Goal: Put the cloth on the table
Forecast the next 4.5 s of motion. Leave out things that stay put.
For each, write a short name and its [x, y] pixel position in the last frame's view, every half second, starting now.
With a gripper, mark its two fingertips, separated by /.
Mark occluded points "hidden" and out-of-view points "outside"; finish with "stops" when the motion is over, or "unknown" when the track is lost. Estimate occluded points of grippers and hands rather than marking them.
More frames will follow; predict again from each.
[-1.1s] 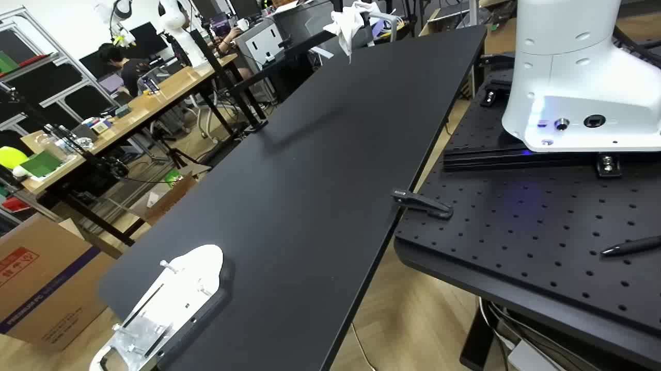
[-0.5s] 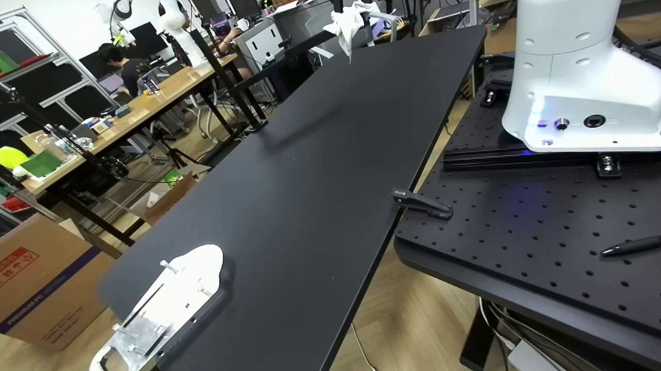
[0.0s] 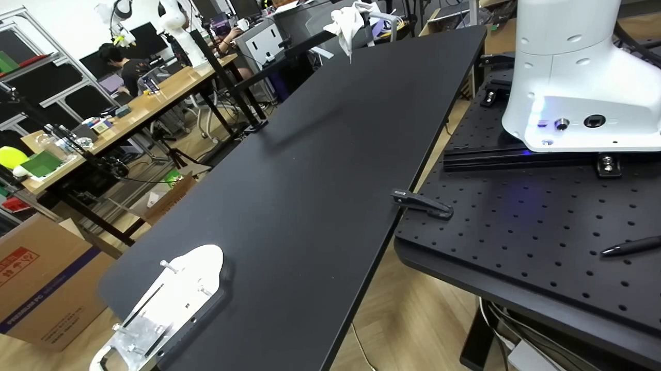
white cloth: [348, 24] [348, 24] [348, 24] [348, 24] [347, 25] [344, 29] [326, 36] [311, 60] [314, 86] [330, 116]
black robot gripper: outside outside outside [329, 14]/[354, 9] [338, 18]/[342, 16] [339, 18]/[343, 16] [319, 22]/[323, 22] [304, 45]/[308, 45] [307, 73]/[311, 73] [323, 106]/[327, 105]

